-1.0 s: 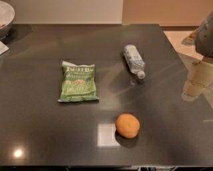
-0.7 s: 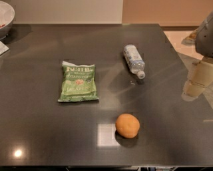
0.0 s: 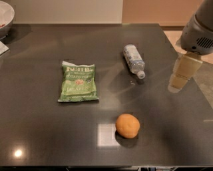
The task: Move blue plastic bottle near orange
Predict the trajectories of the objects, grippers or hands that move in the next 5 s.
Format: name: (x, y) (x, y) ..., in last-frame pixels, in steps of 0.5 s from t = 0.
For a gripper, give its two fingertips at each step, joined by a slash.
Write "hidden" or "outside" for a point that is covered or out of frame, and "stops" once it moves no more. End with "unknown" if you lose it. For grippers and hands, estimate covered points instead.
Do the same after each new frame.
clear plastic bottle with blue label: (134, 61) (134, 61) (134, 61) (134, 61) (134, 61) (134, 61) (134, 61) (135, 59) (135, 58) (137, 60) (138, 66)
robot gripper: (173, 90)/(178, 44) (158, 84)/(173, 48) (141, 78)/(166, 51) (138, 76)/(164, 54) (135, 73)/(163, 56) (131, 71)/(161, 57) (128, 68)/(156, 55) (130, 68)/(148, 60) (133, 68)/(145, 61) (137, 70)/(147, 62) (140, 79)/(148, 68)

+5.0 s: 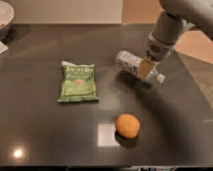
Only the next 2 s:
clear plastic bottle with blue label: (138, 66) (138, 77) (140, 87) (142, 98) (143, 109)
robot gripper: (140, 79)/(148, 68) (143, 92)/(149, 79) (146, 104)/(151, 88) (149, 115)/(154, 97) (152, 126)/(156, 106)

